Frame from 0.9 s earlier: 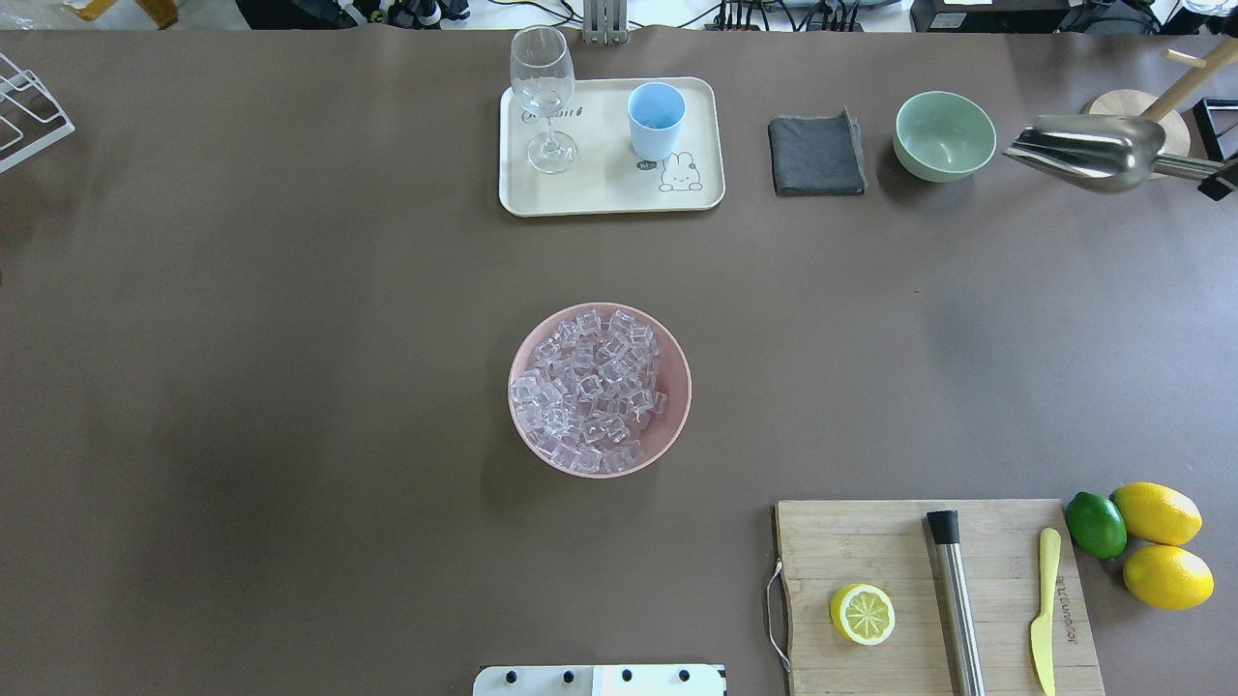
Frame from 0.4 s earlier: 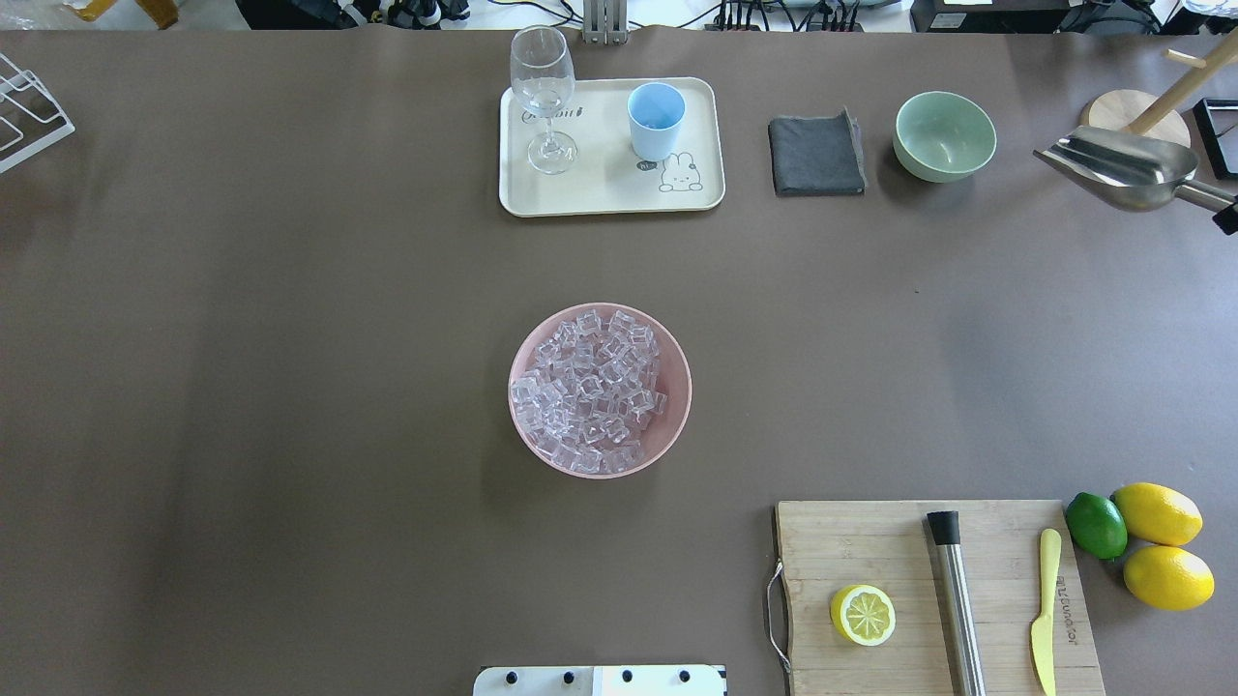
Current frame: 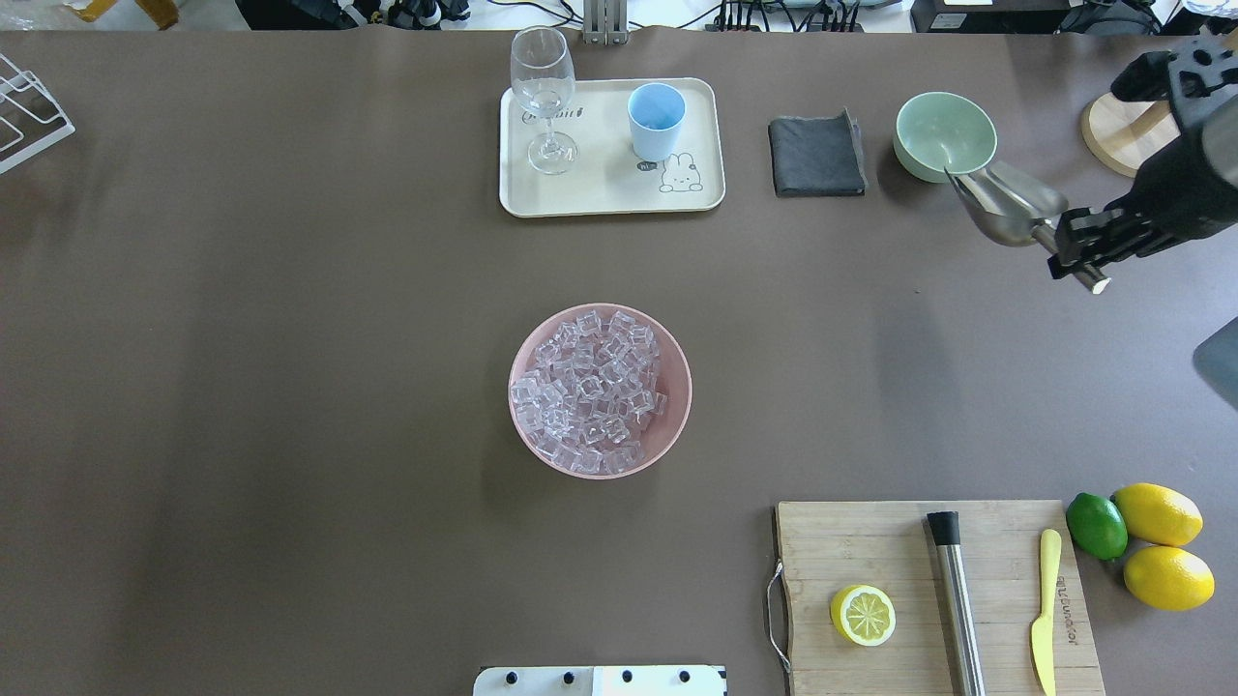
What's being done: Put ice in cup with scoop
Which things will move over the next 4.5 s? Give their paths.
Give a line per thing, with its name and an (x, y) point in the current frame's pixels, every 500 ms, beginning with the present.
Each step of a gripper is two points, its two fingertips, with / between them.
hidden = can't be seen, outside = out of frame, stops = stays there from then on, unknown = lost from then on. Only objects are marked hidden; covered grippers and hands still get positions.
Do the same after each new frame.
metal ice scoop: (1018, 213) (969, 263) (926, 284) (885, 302) (875, 313) (865, 329) stops
robot's right gripper: (1055, 270)/(1073, 269) (965, 328)/(984, 329) (911, 366)/(929, 367) (879, 380)/(897, 381) (868, 388)/(885, 389) (843, 391)/(902, 394) (855, 379)/(933, 380) (1009, 346)/(1089, 339) outside outside

